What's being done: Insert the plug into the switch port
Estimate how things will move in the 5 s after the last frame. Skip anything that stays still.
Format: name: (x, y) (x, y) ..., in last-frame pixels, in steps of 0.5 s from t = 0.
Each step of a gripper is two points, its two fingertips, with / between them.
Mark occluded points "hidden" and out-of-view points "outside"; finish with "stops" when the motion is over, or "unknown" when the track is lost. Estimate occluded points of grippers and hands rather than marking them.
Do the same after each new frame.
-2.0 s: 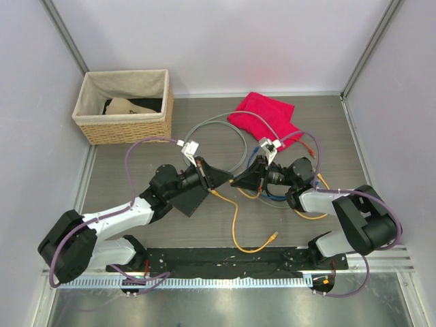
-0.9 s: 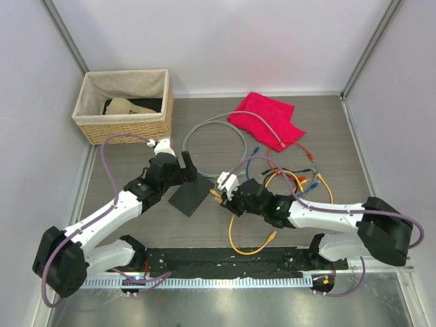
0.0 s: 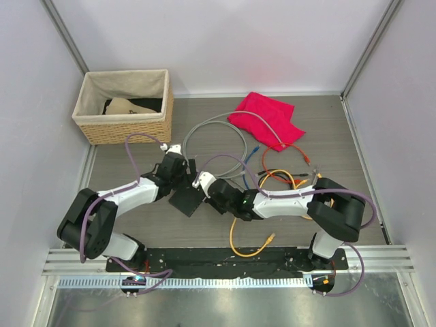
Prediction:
robot's left gripper: (177, 182)/(197, 180) (180, 182)/(199, 180) (181, 182)/(199, 180) (184, 181)/(202, 179) (187, 180)/(203, 178) (188, 180)/(204, 178) (188, 178)/(203, 176) (188, 177)/(202, 176) (183, 179)/(202, 177) (182, 176)/(201, 172) (186, 173)/(202, 170)
robot's right gripper: (215, 201)/(215, 200) (217, 199)/(217, 198) (216, 197)/(217, 196) (215, 196)/(216, 196) (214, 196)/(215, 195) (215, 194)/(215, 193) (214, 191)/(214, 190) (213, 188)/(214, 187) (211, 191)/(212, 190) (208, 193)/(209, 192) (208, 195)/(208, 193)

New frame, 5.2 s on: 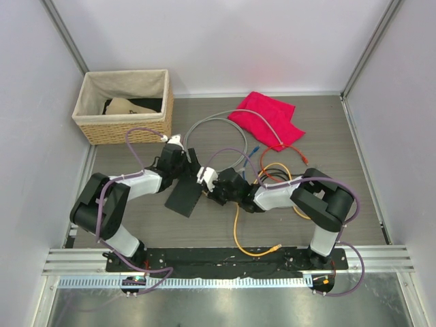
black network switch: (185, 196) (185, 193) (184, 191) (184, 192) (188, 194) (194, 194) (198, 194) stops
yellow ethernet cable: (240, 228) (239, 228) (238, 227) (237, 226) (240, 224) (245, 222) (249, 221) stops
yellow ethernet cable: (254, 179) (254, 179) (253, 179) (253, 178) (255, 176) (259, 172) stops
red ethernet cable: (282, 162) (282, 162) (281, 162) (281, 162) (281, 162) (281, 163) (281, 163) (281, 163) (280, 163) (279, 164) (261, 137)
robot's left gripper: (187, 173)/(202, 170) (189, 171)/(204, 168) (188, 169)/(202, 166) (184, 170)/(198, 168) (180, 173)/(198, 171) (178, 174)/(199, 170) (187, 183)/(209, 183) (194, 189)/(217, 191) (187, 187)/(209, 189) stops
robot's right gripper: (208, 195)/(208, 193) (208, 192)/(209, 191) (207, 188)/(208, 187) (206, 187)/(207, 186) (206, 193)/(210, 186) (213, 179)/(222, 170) (241, 171)/(251, 166) (255, 167)/(265, 167) (259, 167)/(264, 168) (262, 168)/(262, 168) (284, 125)/(284, 125)

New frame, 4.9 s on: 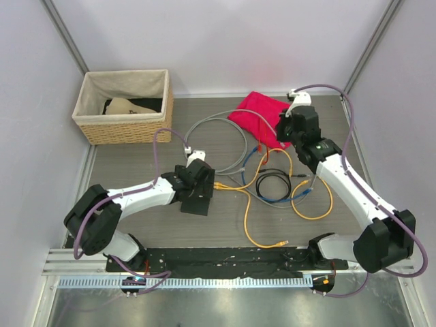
yellow ethernet cable: (261, 170) (261, 170) (261, 170) (261, 170) (261, 170) (261, 170) (261, 170) (260, 169) (255, 172) (254, 184) (255, 185)
red ethernet cable: (266, 132) (245, 154) (242, 159) (243, 162) (247, 157) (265, 142) (296, 131) (300, 129) stops
robot's left gripper: (186, 187)/(208, 190) (186, 188)/(208, 190) (186, 188)/(208, 190) (186, 188)/(208, 190) (186, 188)/(208, 190) (186, 188)/(208, 190) (186, 188)/(208, 190) (185, 189)/(208, 191) (182, 193)/(204, 194) (177, 188)/(200, 187) (172, 183)/(195, 179)
robot's right gripper: (278, 128)/(278, 128) (289, 138)/(294, 139) (246, 173)/(251, 169) (241, 178)/(243, 175) (242, 177)/(242, 177) (254, 123)/(254, 123) (276, 137)/(291, 135) (278, 154)/(285, 154) (277, 141)/(277, 141) (269, 195)/(275, 191) (274, 172)/(286, 167)

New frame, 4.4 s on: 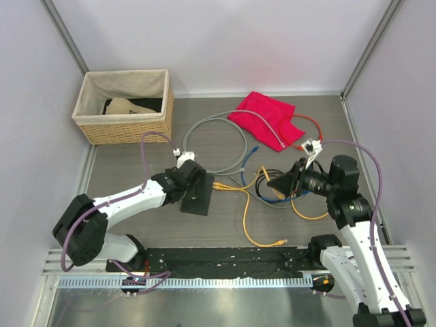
robot's left gripper: (178, 191)/(201, 191) (174, 184)/(197, 180) (175, 183)/(197, 179) (175, 185)/(196, 181) (179, 183)/(199, 180) (184, 182)/(202, 177) (187, 180)/(203, 175) (188, 179)/(202, 174) (188, 179)/(202, 174) (185, 179)/(202, 174) (171, 181)/(192, 174)
robot's right gripper: (268, 182)/(272, 180) (277, 182)/(289, 177) (236, 183)/(243, 175) (228, 189)/(231, 182) (223, 188)/(225, 183) (222, 189)/(223, 186) (221, 190)/(222, 186) (220, 189)/(220, 189) (219, 188)/(219, 188) (215, 190)/(216, 188) (234, 160)/(245, 152)

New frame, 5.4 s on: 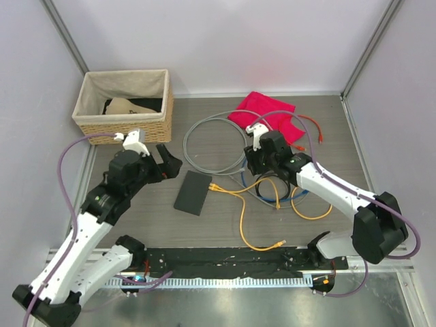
yellow ethernet cable: (250, 189) (250, 189) (250, 189) (250, 189) (250, 189) (250, 189) (253, 203) (254, 208) stops
blue ethernet cable: (268, 183) (268, 183) (268, 183) (271, 182) (278, 148) (277, 122) (258, 168) (250, 184) (248, 186) (245, 185) (242, 182)
coiled black cable: (275, 185) (275, 185) (275, 185) (276, 186) (280, 180) (283, 172) stops
robot's left gripper: (159, 165)/(182, 161) (155, 176)/(178, 175) (151, 176)/(175, 174) (151, 177)/(174, 175) (150, 177)/(174, 175) (151, 177)/(174, 175) (168, 179)/(187, 175) (192, 176)/(205, 170) (201, 181)/(208, 176) (207, 183)/(209, 181) (201, 184)/(203, 182)
robot's right gripper: (248, 167)/(257, 162) (251, 161)/(261, 159) (253, 149)/(260, 149) (252, 150)/(255, 150) (273, 112)/(273, 112) (272, 76)/(272, 76) (228, 166)/(228, 166) (213, 189)/(213, 189) (210, 190)/(210, 190) (209, 190)/(210, 190) (211, 193)/(216, 184)

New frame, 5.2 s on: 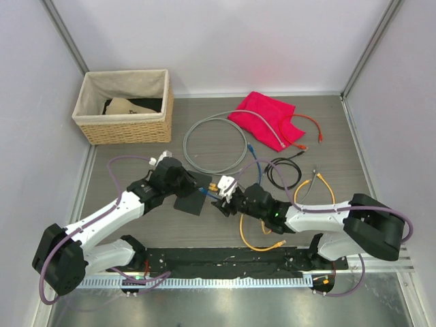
blue ethernet cable: (242, 181) (242, 178) (242, 178) (242, 178) (241, 178) (243, 177) (246, 177) stops
robot's left gripper: (200, 185)/(202, 184) (201, 185)/(203, 183) (201, 183)/(203, 182) (201, 184)/(203, 182) (201, 184)/(203, 182) (187, 186)/(204, 176) (174, 185)/(193, 179) (184, 182)/(199, 179) (185, 181)/(199, 177) (186, 180)/(200, 177) (188, 177)/(201, 172)
robot's right gripper: (212, 201)/(218, 190) (207, 193)/(212, 185) (205, 191)/(209, 185) (201, 191)/(205, 183) (203, 188)/(204, 186) (209, 196)/(211, 194) (218, 196)/(219, 195) (215, 197)/(215, 195) (215, 195)/(215, 193) (214, 195)/(215, 193) (212, 192)/(213, 190)

